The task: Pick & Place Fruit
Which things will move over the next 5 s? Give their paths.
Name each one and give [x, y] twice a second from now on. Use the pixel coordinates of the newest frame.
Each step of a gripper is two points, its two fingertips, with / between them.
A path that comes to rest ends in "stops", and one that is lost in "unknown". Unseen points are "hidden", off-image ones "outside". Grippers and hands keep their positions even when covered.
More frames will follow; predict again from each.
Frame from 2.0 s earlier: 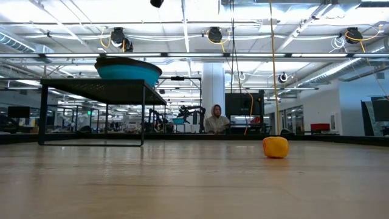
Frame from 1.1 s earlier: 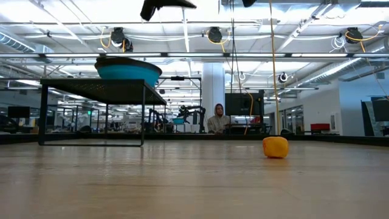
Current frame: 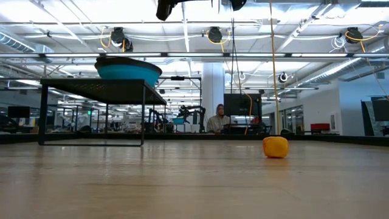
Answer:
red-orange toy fruit: hidden hidden hidden hidden [208, 0] [182, 3] [152, 26] [134, 46] hidden hidden hidden
robot's left gripper: outside outside outside outside outside [186, 10]/outside [148, 27]/[154, 21] [135, 49]/[141, 46] [134, 65]/[139, 64] [131, 68]/[135, 67] [130, 60]/[138, 59]
robot's right gripper: outside outside outside outside outside/[217, 2] outside/[235, 6] outside/[246, 3] outside outside outside outside

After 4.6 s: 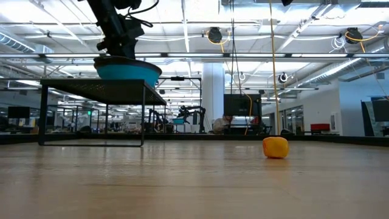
yellow-orange toy fruit: [275, 147] [275, 147] [275, 147] [275, 147] [275, 147] [275, 147] [275, 147] [275, 147] [278, 147] [283, 147] [281, 142]
robot's left gripper: [131, 68]/[136, 67] [131, 48]/[140, 44] [124, 1]/outside outside outside outside outside outside outside outside [102, 0]/outside
robot's right gripper: outside outside [246, 13]/[246, 13] [239, 12]/[239, 12] [257, 27]/[257, 27] [271, 74]/[271, 74] [280, 101]/[265, 101] [290, 127]/[256, 127] [296, 145]/[262, 143] [300, 155]/[267, 152] [291, 152]/[274, 152]

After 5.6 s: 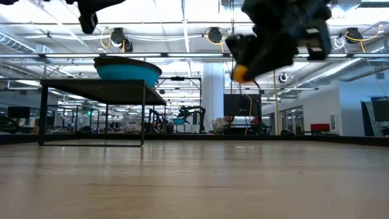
yellow-orange toy fruit: [243, 74] [221, 14] [217, 0] [217, 0] [215, 0] [208, 1] [208, 0] [208, 0] [203, 4] [183, 13] [154, 24]
robot's left gripper: outside outside outside [207, 1]/outside [210, 8]/outside [211, 10]/outside [211, 9]/outside [212, 1]/outside [210, 9]/outside [188, 14]/[190, 4] [152, 32]/[155, 27]
robot's right gripper: [243, 80]/[233, 79] [214, 6]/[212, 8] outside outside outside outside outside outside [208, 14]/[206, 20] [222, 44]/[220, 47] [221, 45]/[221, 46]

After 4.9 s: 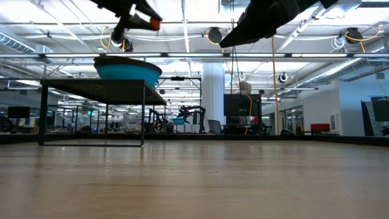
robot's left gripper: [159, 27]/[162, 20] [129, 56]/[133, 54] [119, 66]/[123, 65] [117, 67]/[124, 65] [121, 56]/[130, 51] [114, 27]/[120, 15] [112, 15]/outside [112, 11]/outside outside stops
robot's right gripper: [221, 45]/[221, 45] [220, 47]/[220, 48] [219, 47]/[219, 47] [219, 47]/[219, 47] [219, 46]/[219, 47] [268, 26]/[268, 26] outside outside outside outside outside

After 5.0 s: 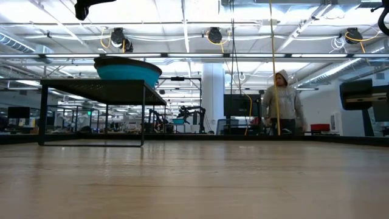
white-handled knife: hidden hidden hidden [259, 48] [228, 34] [228, 40] [231, 42] [232, 41] [233, 40] [233, 40] [228, 49]
robot's left gripper: outside outside [118, 1]/outside outside [140, 2]/outside [160, 6]/outside [191, 12]/[192, 6] [196, 30]/[197, 25] [197, 43]/[199, 38] [204, 36]/[207, 29] [207, 32]/[207, 28]
robot's right gripper: outside outside outside [254, 46]/[254, 46] [229, 39]/[229, 39] [229, 44]/[229, 44] [232, 46]/[232, 46] [233, 43]/[233, 44] [234, 42]/[234, 42] [232, 40]/[232, 41] [228, 53]/[228, 53]

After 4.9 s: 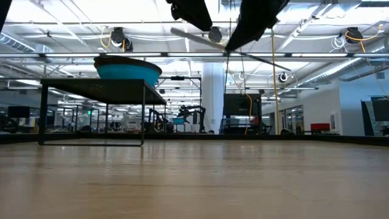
white-handled knife: [229, 51] [224, 44] [223, 43] [222, 42] [211, 48] [178, 48] [154, 39] [132, 28] [115, 60] [86, 123] [70, 150]
robot's left gripper: [207, 32]/[208, 28] [203, 41]/[203, 36] [201, 48]/[202, 44] [205, 44]/[205, 42] [198, 46]/[198, 45] [159, 52]/[159, 51] [145, 21]/[145, 20] [124, 17]/[124, 16] [109, 42]/[109, 40] [99, 52]/[99, 52] [95, 49]/[94, 47]
robot's right gripper: [228, 50]/[228, 51] [222, 46]/[222, 46] [221, 44]/[221, 44] [221, 44]/[221, 44] [222, 42]/[222, 45] [226, 32]/[225, 39] [233, 33]/[232, 39] [233, 33]/[233, 39] [232, 32]/[232, 39] [227, 26]/[228, 34] [221, 16]/[221, 25]

